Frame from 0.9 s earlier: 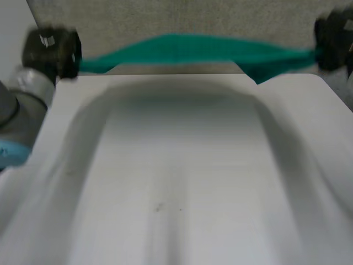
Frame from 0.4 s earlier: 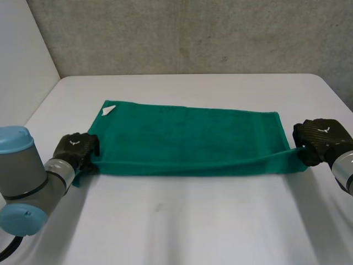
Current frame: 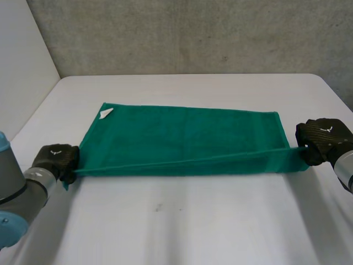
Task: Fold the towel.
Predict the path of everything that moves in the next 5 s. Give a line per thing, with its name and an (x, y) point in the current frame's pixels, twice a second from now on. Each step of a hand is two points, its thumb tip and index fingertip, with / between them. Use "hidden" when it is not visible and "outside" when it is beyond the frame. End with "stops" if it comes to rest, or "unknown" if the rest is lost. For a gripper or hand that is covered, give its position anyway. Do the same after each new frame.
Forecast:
green towel: (188, 142) (180, 165) (177, 48) (180, 91) (180, 162) (181, 169) (182, 160) (184, 152) (218, 156) (198, 159) (186, 162)
left robot hand: (72, 177)/(77, 165) (44, 194)/(54, 176) outside (82, 131)/(85, 119) (56, 192)/(66, 175) (61, 192)/(71, 166) (74, 172)/(83, 138) (88, 153)/(95, 109) (93, 148)/(98, 101) (118, 146)/(127, 97) (136, 153)/(144, 103)
right robot hand: (306, 158)/(301, 145) (334, 200)/(314, 179) outside (287, 127)/(280, 112) (319, 191)/(300, 173) (317, 194)/(300, 176) (306, 179)/(294, 161) (295, 163)/(288, 146) (253, 126)/(239, 102) (226, 161)/(202, 126) (215, 171)/(193, 130)

